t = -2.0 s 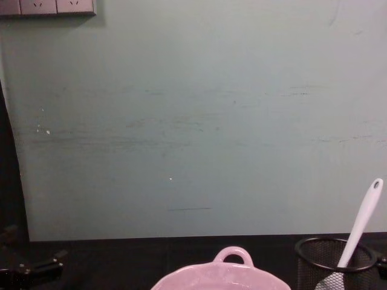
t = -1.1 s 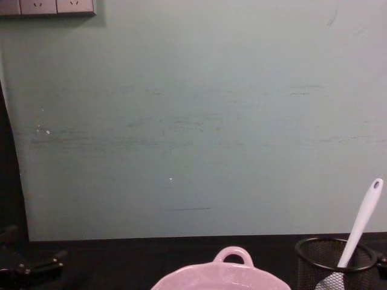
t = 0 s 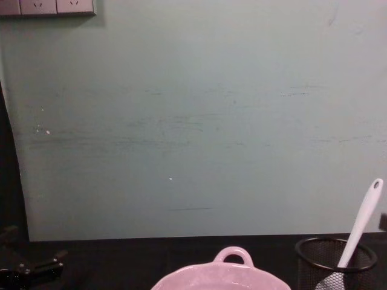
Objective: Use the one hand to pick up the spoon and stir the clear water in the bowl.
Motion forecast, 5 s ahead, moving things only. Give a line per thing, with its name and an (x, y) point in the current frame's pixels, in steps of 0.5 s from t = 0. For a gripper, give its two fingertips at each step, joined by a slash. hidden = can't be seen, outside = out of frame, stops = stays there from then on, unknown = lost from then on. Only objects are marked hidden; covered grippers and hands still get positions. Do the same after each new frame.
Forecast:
white silicone spatula: (349, 251) (349, 251) (349, 251) (349, 251) (346, 249) (337, 212) (338, 147) (337, 141) (337, 143) (279, 153) (224, 211)
robot's right gripper: (385, 221)/outside (361, 189)/outside (355, 183)/(382, 205) (362, 186)/(377, 198) (370, 182)/(374, 185) (352, 136)/(357, 138) (340, 70)/(345, 70) (339, 65)/(344, 65) (339, 66)/(344, 66) (278, 75)/(283, 74) (219, 138)/(224, 137)

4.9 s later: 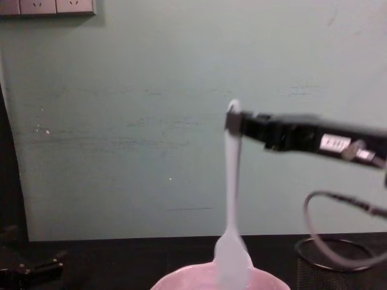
white silicone spatula: (232, 202) (192, 248) (201, 234) (229, 238) (213, 246) (210, 239) (221, 227) (237, 240) (190, 252) (183, 240) (220, 238)
robot's right gripper: (230, 120)/(235, 119) (188, 169)/(193, 168) (191, 160)/(196, 159) (229, 164)/(234, 163) (213, 168)/(218, 167) (179, 169)/(184, 167) (215, 158)/(220, 157) (230, 166)/(235, 165) (182, 174)/(187, 172) (174, 164)/(179, 163) (226, 159)/(231, 158)

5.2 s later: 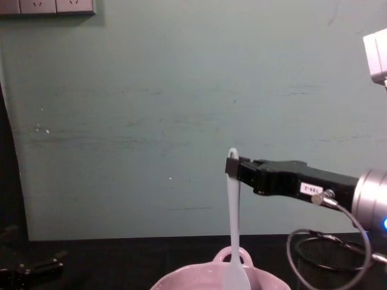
white silicone spatula: (235, 237) (198, 253) (191, 245) (238, 232) (227, 250) (194, 248) (208, 232) (234, 232) (197, 242) (186, 244) (217, 234)
robot's right gripper: (230, 165)/(235, 164) (194, 175)/(199, 174) (186, 173)/(191, 172) (235, 163)/(240, 162) (220, 171)/(225, 170) (182, 171)/(187, 170) (207, 160)/(211, 160) (239, 160)/(244, 159) (194, 170)/(199, 169) (170, 169)/(175, 168) (223, 158)/(227, 158)

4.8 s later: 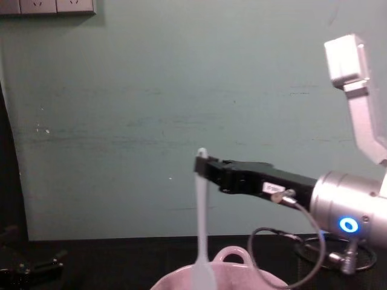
white silicone spatula: (203, 236) (239, 231) (213, 237) (186, 243) (219, 235) (225, 242) (196, 244) (209, 196) (252, 180) (295, 203) (337, 226)
robot's right gripper: (199, 163)/(204, 162) (237, 159)/(242, 158) (209, 173)/(215, 172) (175, 171)/(180, 170) (213, 162)/(218, 161) (234, 167)/(239, 166) (178, 168)/(183, 167) (195, 133)/(201, 132) (300, 56)/(305, 56) (347, 89)/(352, 90) (360, 152)/(365, 155)

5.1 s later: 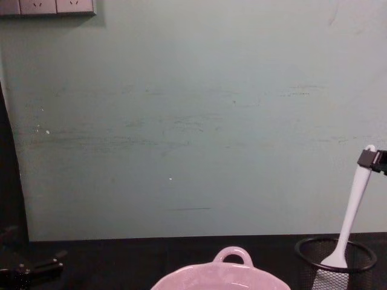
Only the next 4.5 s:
white silicone spatula: (346, 230) (349, 240) (353, 242) (355, 248) stops
robot's right gripper: (364, 157)/(369, 160) (370, 171)/(374, 174) (374, 174)/(378, 177) (370, 172)/(386, 184) (369, 182)/outside outside outside (376, 248)/outside (379, 251)/outside (378, 250)/outside

